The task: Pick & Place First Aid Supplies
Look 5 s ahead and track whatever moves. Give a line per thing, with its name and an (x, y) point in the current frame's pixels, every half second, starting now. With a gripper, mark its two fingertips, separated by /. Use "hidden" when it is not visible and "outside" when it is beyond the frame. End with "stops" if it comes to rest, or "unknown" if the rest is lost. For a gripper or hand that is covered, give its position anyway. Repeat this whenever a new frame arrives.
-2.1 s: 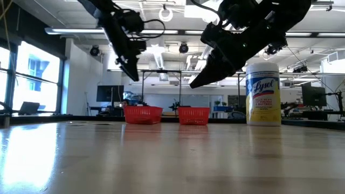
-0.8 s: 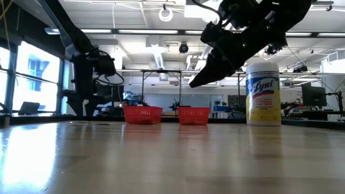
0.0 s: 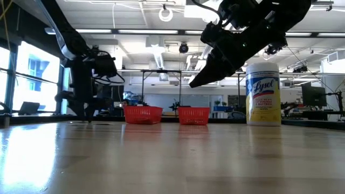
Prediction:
wrapped adhesive bandage: (80, 122) (80, 122) (88, 123) (89, 123) (91, 123) (91, 123) (94, 115) (119, 92) (140, 68) (148, 50) (149, 45)
robot's left gripper: (83, 122)/(88, 123) (87, 123)/(87, 123) (97, 120)/(97, 120) (100, 115)/(102, 115) (93, 119)/(100, 120) (88, 124)/(91, 125) (98, 119)/(98, 119) (123, 83)/(123, 83) (147, 47)/(147, 47) (147, 34)/(147, 34) (147, 31)/(147, 31)
robot's right gripper: (190, 85)/(190, 85) (190, 85)/(190, 85) (190, 85)/(190, 85) (190, 85)/(190, 85) (190, 85)/(190, 85) (190, 85)/(190, 85) (190, 85)/(190, 85) (201, 78)/(201, 78) (173, 61)/(173, 61) (145, 43)/(146, 43) (144, 49)/(144, 49)

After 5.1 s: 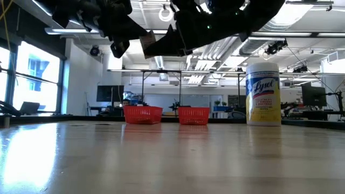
wrapped adhesive bandage: (149, 44) (159, 61) (186, 85) (194, 100) hidden hidden hidden hidden hidden hidden hidden
robot's left gripper: (146, 31)/(146, 30) (118, 42)/(118, 34) (98, 72)/(102, 69) (96, 74)/(100, 71) (89, 91)/(95, 88) (91, 110)/(98, 107) (93, 123)/(101, 121) (90, 127)/(100, 126) (86, 129)/(90, 129) (86, 129)/(86, 129) (101, 120)/(101, 120)
robot's right gripper: (145, 51)/(145, 51) (160, 70)/(160, 70) (191, 95)/(191, 95) (194, 109)/(195, 109) (188, 88)/(191, 88) (169, 71)/(171, 71) (168, 70)/(170, 70) (166, 68)/(168, 69) (166, 68)/(168, 69) (166, 68)/(168, 69) (166, 57)/(168, 58)

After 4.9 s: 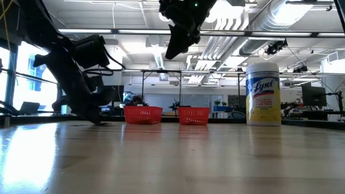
wrapped adhesive bandage: (103, 124) (108, 126) (108, 126) (110, 126) (111, 126) (111, 125) (111, 126) (111, 126) (114, 124) (116, 124) (118, 119)
robot's left gripper: (97, 122)/(97, 122) (109, 113)/(109, 113) (114, 116)/(114, 117) (111, 119)/(109, 122) (109, 129)/(108, 130) (112, 127)/(112, 127) (118, 108)/(118, 108) (116, 114)/(116, 114) (117, 127)/(116, 128) (117, 132)/(117, 132) (129, 104)/(129, 104)
robot's right gripper: (167, 58)/(168, 58) (162, 58)/(164, 59) (164, 67)/(166, 67) (162, 65)/(164, 66) (161, 64)/(162, 65) (155, 61)/(156, 62) (145, 74)/(144, 73) (138, 78)/(138, 74) (138, 77)/(138, 74) (137, 76)/(137, 74) (142, 87)/(142, 83)

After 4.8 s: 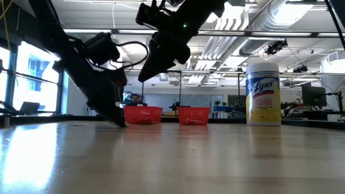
wrapped adhesive bandage: (115, 124) (122, 111) (128, 98) (141, 87) (179, 84) (191, 103) hidden hidden hidden hidden hidden
wrapped adhesive bandage: (78, 125) (78, 125) (78, 125) (78, 125) (78, 125) (78, 125) (78, 125) (78, 125) (79, 124) (80, 121) (87, 111)
robot's left gripper: (123, 122)/(123, 122) (135, 85)/(135, 85) (139, 79)/(139, 79) (140, 70)/(139, 66) (108, 76)/(108, 74) (91, 87)/(94, 86) (75, 103)/(80, 103) (75, 107)/(83, 107) (77, 121)/(87, 120) (81, 122)/(85, 122) (84, 119)/(84, 119)
robot's right gripper: (140, 79)/(140, 76) (138, 93)/(139, 87) (139, 92)/(139, 89) (144, 95)/(144, 95) (182, 78)/(182, 78) (195, 105)/(196, 105) (194, 98)/(197, 97) (176, 75)/(179, 75) (173, 72)/(176, 72) stops

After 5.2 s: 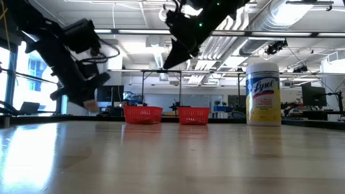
wrapped adhesive bandage: (91, 106) (119, 77) (125, 70) (131, 66) (140, 71) (180, 89) (192, 97) hidden hidden hidden hidden
robot's left gripper: (97, 109)/(97, 109) (129, 80)/(130, 80) (139, 73)/(139, 73) (142, 68)/(142, 68) (138, 72)/(140, 66) (113, 83)/(118, 79) (113, 84)/(117, 79) (107, 67)/(110, 61) (108, 42)/(108, 35) (109, 37)/(110, 30) (108, 32)/(108, 25)
robot's right gripper: (166, 69)/(168, 69) (128, 64)/(129, 61) (125, 63)/(126, 60) (129, 65)/(129, 64) (133, 64)/(133, 64) (179, 84)/(179, 84) (189, 104)/(190, 105) (192, 89)/(193, 89) (229, 50)/(229, 50) (261, 37)/(261, 37) (271, 34)/(271, 35)

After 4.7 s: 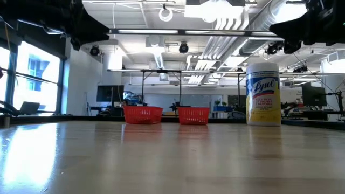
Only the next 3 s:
robot's left gripper: (109, 35)/(109, 29) (109, 35)/(109, 28) (101, 43)/(100, 41) (91, 50)/(91, 50) (91, 55)/(91, 55) stops
robot's right gripper: (268, 29)/(267, 29) (271, 45)/(270, 46) (270, 49)/(269, 49) stops

